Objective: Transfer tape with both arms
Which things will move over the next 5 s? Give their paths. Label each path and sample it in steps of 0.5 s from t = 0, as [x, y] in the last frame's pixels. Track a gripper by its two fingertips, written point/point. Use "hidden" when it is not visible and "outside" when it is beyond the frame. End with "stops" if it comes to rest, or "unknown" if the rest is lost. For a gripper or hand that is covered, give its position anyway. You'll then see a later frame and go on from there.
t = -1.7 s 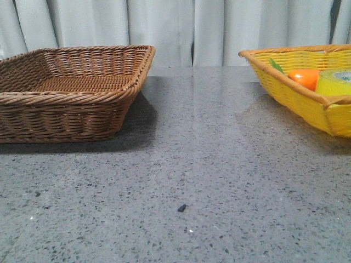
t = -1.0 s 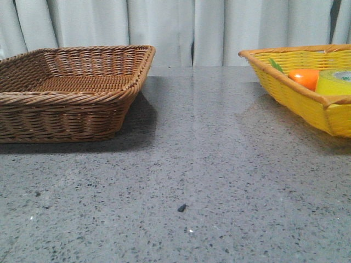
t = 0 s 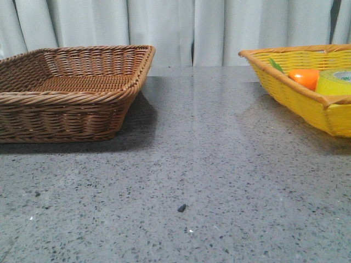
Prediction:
yellow tape roll: [349, 90] [349, 90] [349, 90] [349, 90] [349, 90] [349, 90] [349, 90] [344, 69] [336, 35] [320, 17] [271, 63]
robot's right gripper: outside outside outside outside outside outside [331, 87]/outside [325, 123]/[349, 121] [334, 117]/[343, 117] [290, 28]/[298, 28] [209, 92]/[217, 91]

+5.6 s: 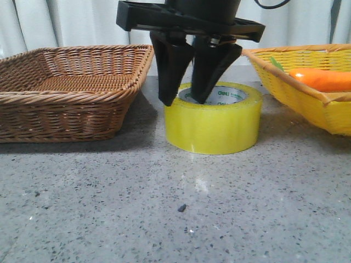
yellow tape roll: [212, 118] [212, 118] [212, 118] [212, 118] [212, 118] [213, 119] [212, 117] [171, 23] [122, 35] [75, 78] [66, 87]
robot's left gripper: outside outside outside [179, 36]/[213, 32] [261, 108]/[301, 116] [249, 124]/[282, 136] [257, 130]/[269, 134] [242, 10]/[254, 9] [113, 48]/[121, 49] [114, 100]/[123, 101] [110, 76]/[127, 77]
robot's right gripper: [191, 115]/[213, 111] [203, 41]/[222, 41] outside stops

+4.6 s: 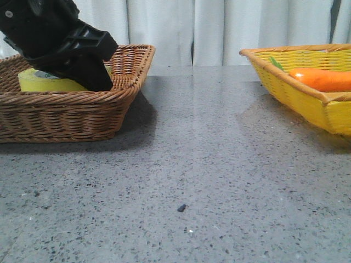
robot's left gripper: [115, 102]/[125, 104] [104, 50]/[121, 50] outside outside stops

